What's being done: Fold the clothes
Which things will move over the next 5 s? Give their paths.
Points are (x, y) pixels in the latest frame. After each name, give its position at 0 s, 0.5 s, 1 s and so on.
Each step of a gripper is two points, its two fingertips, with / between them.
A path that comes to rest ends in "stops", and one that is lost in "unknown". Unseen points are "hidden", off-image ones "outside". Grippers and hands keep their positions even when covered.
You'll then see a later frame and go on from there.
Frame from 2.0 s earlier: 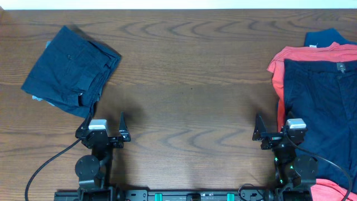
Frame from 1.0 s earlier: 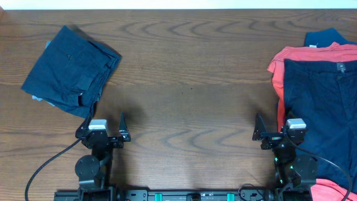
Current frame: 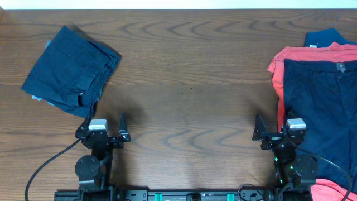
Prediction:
navy blue shorts: (320, 119) (320, 119) (320, 119) (320, 119) (320, 119) (320, 119) (320, 119) (320, 119) (320, 119) (318, 116) (307, 107)
robot's left gripper: (93, 114)/(123, 113) (99, 110)/(129, 113) (93, 95)/(127, 101) (102, 84)/(131, 85) (106, 89)/(134, 90) (106, 90)/(134, 90) (106, 90)/(134, 89) (107, 91)/(134, 90) (107, 93)/(134, 93) (107, 93)/(134, 93) (81, 92)/(114, 88)
robot's right gripper: (258, 114)/(288, 112) (257, 113)/(285, 109) (253, 104)/(281, 97) (256, 67)/(283, 70) (281, 67)/(305, 78) (294, 82)/(298, 84) (317, 74)/(319, 75) (303, 66)/(319, 76) (294, 77)/(302, 82) (303, 78)/(303, 78) (325, 38)/(325, 38)

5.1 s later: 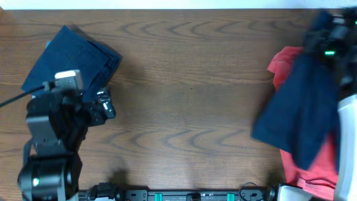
navy blue shorts: (305, 105) (226, 112) (226, 112) (226, 112) (225, 112) (211, 113) (189, 116) (185, 116) stops
robot's left gripper: (73, 94)/(107, 89) (55, 101)/(93, 92) (107, 87)/(136, 86) (145, 84)/(155, 83) (150, 92)/(152, 92) (109, 108)/(109, 108) (97, 117)/(104, 114) (95, 113)/(107, 106) (94, 110)/(108, 102) stops
robot's right gripper: (297, 34)/(297, 34) (166, 82)/(188, 71) (235, 46)/(261, 49) (251, 57)/(276, 64) (252, 60)/(278, 67) (248, 63)/(270, 69) (262, 72)/(278, 78) (276, 86)/(278, 87) (316, 97)/(317, 98) (281, 60)/(298, 69) (263, 76)/(275, 80)

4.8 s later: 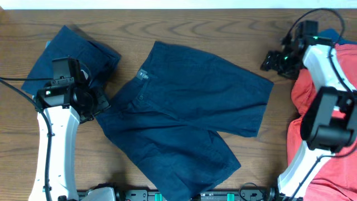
navy blue shorts: (185, 116) (185, 116) (185, 116) (185, 116) (197, 107) (205, 102) (205, 102) (205, 102) (205, 102) (203, 102) (193, 102)
robot's left gripper: (95, 109)/(109, 102) (95, 109)/(109, 102) (95, 108)/(108, 100) (94, 108)/(109, 100) (94, 108)/(109, 100) (95, 108)/(111, 99) (110, 110)/(124, 105) (134, 100)/(148, 101) (144, 95)/(155, 98) (150, 101)/(151, 101) (138, 88)/(139, 88)
robot's right gripper: (262, 69)/(279, 75) (264, 79)/(272, 82) (273, 47)/(274, 48) (255, 73)/(267, 75) (262, 66)/(262, 66) (255, 38)/(274, 44) (267, 42)/(285, 50) (256, 69)/(274, 77) (250, 88)/(266, 95) (250, 92)/(267, 100) (238, 125)/(250, 129)

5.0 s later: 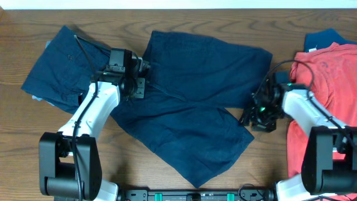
robot's left gripper: (138, 88)/(139, 88) (133, 88)/(134, 88) (125, 91)/(136, 92) (128, 102)/(134, 102) (130, 100)/(130, 100) (121, 107)/(122, 107) (120, 113)/(122, 113) (119, 112)/(120, 112) (117, 110)/(121, 110) (120, 110)/(127, 110) (120, 109)/(127, 109)
robot's right gripper: (238, 125)/(250, 129) (248, 120)/(248, 120) (248, 93)/(264, 97) (242, 126)/(256, 131) (240, 135)/(252, 140) (253, 112)/(266, 119) (235, 134)/(243, 136) (221, 143)/(222, 143) (223, 119)/(226, 119) (242, 106)/(256, 110) (248, 110)/(255, 112)

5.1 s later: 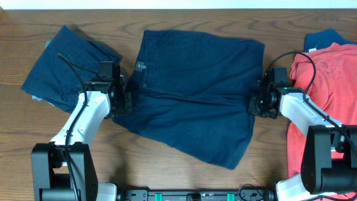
navy blue shorts: (195, 95) (209, 84) (209, 84) (209, 84) (205, 86) (202, 88) stops
robot's left gripper: (120, 109)/(127, 108) (121, 111)/(130, 109) (142, 119)/(153, 118) (150, 130)/(150, 130) (144, 126)/(144, 126) (136, 125)/(137, 124) (136, 124)/(136, 124) (135, 125)/(136, 125) (134, 126)/(136, 126) (134, 126)/(136, 126) (127, 131)/(140, 130)
robot's right gripper: (252, 109)/(252, 109) (257, 78)/(277, 87) (255, 90)/(275, 99) (253, 110)/(272, 119) (257, 126)/(272, 134) (248, 147)/(257, 153) (246, 149)/(255, 156) (248, 143)/(258, 150) (250, 138)/(265, 146) (252, 150)/(260, 156) (259, 148)/(259, 148)

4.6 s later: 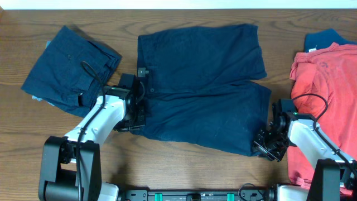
navy blue shorts: (202, 88) (202, 88) (201, 87) (197, 88) (187, 91) (191, 93) (196, 95) (200, 90) (202, 85) (198, 82) (197, 82)
robot's left gripper: (134, 127)/(136, 126) (126, 134)/(142, 132) (130, 131)/(144, 129) (139, 131)/(140, 131) (129, 141)/(129, 141) (129, 138)/(129, 138) (141, 148)/(142, 148) (140, 122)/(141, 122) (132, 101)/(133, 100) (117, 97)/(133, 92) (127, 103)/(143, 100)
robot's right gripper: (253, 150)/(259, 155) (260, 143)/(260, 143) (260, 139)/(260, 139) (259, 138)/(259, 138) (259, 125)/(259, 125) (275, 106)/(275, 106) (295, 91)/(295, 91) (282, 56)/(282, 56) (254, 34)/(254, 34) (240, 35)/(253, 40) (254, 65)/(270, 70)

